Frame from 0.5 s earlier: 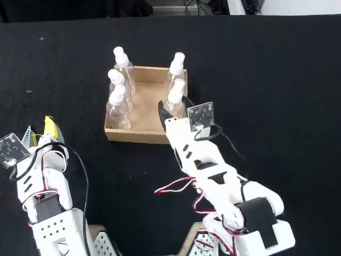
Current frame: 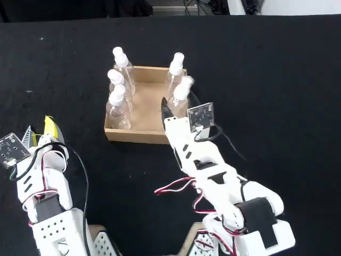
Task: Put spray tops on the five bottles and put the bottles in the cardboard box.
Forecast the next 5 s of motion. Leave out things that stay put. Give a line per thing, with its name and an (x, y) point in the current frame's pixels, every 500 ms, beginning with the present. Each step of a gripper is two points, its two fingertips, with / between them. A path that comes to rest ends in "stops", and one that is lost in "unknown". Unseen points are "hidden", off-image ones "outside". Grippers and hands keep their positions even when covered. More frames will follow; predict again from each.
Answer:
clear spray bottle: (179, 101) (177, 102) (176, 103) (174, 105) (174, 106) stops
left gripper: (30, 125)/(46, 116) (30, 125)/(46, 116) (30, 125)/(46, 116) (30, 125)/(46, 116) (30, 125)/(46, 116) (30, 125)/(46, 116) (30, 125)/(46, 116) (30, 125)/(46, 116) (30, 125)/(46, 116) (35, 125)/(51, 117) (44, 125)/(60, 119)
right gripper: (164, 97)/(185, 90) (161, 98)/(184, 91) (159, 99)/(183, 92) (158, 100)/(183, 92) (158, 101)/(184, 90) (158, 102)/(186, 89) (159, 103)/(190, 88) (160, 103)/(196, 88) (161, 103)/(201, 88) (176, 109)/(209, 96) (199, 119)/(219, 110)

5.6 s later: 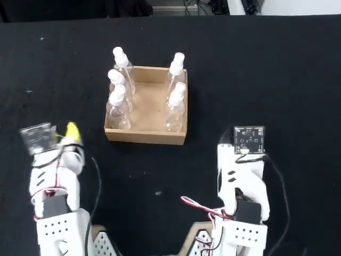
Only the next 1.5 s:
left gripper: (55, 125)/(70, 122) (67, 138)/(77, 135) (78, 150)/(84, 148) (87, 160)/(90, 159)
right gripper: (226, 131)/(231, 127) (226, 145)/(230, 143) (225, 160)/(229, 158) (224, 172)/(229, 171)

